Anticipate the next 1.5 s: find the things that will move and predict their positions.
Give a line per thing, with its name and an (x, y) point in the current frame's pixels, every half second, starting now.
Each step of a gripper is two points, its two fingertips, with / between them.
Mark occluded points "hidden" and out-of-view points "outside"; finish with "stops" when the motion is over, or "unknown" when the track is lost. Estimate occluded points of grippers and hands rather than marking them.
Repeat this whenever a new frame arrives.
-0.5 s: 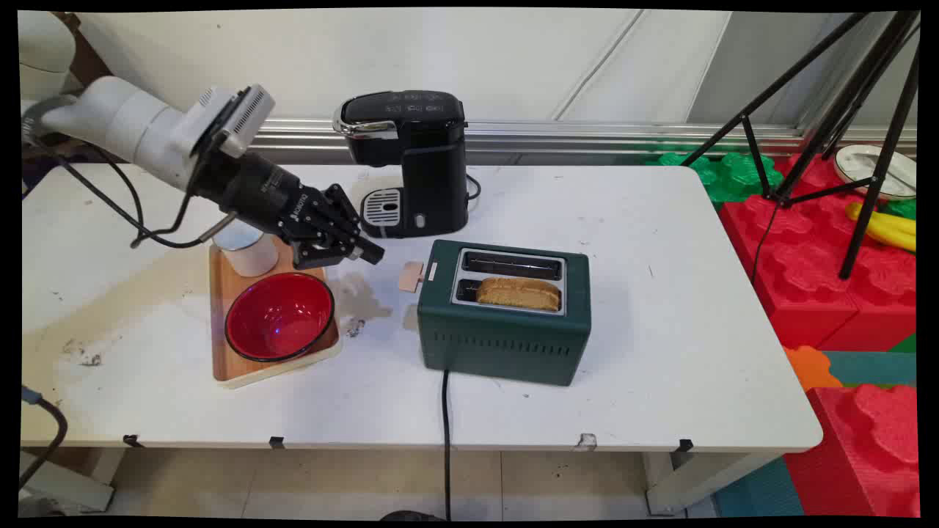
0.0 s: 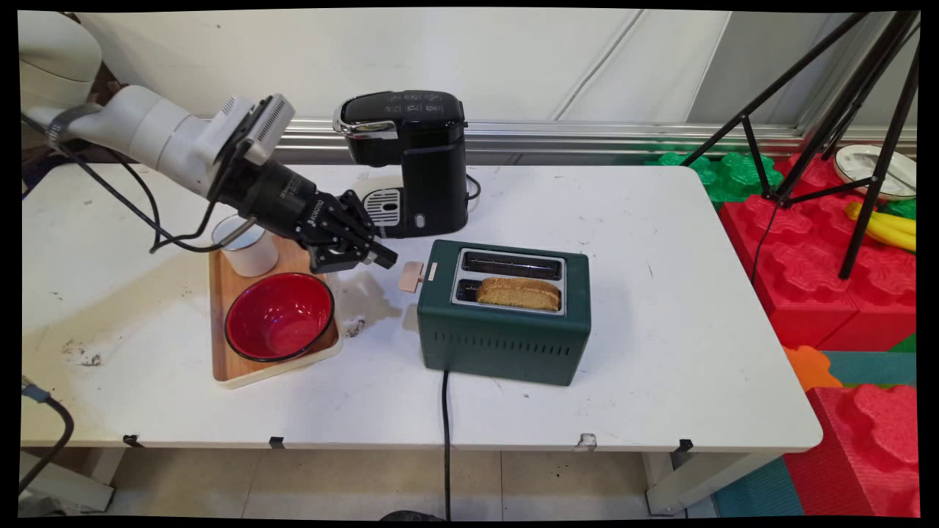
black robot gripper: (390, 265)/(395, 257) (404, 272)/(408, 263) (415, 278)/(420, 269) (417, 287)/(421, 278)

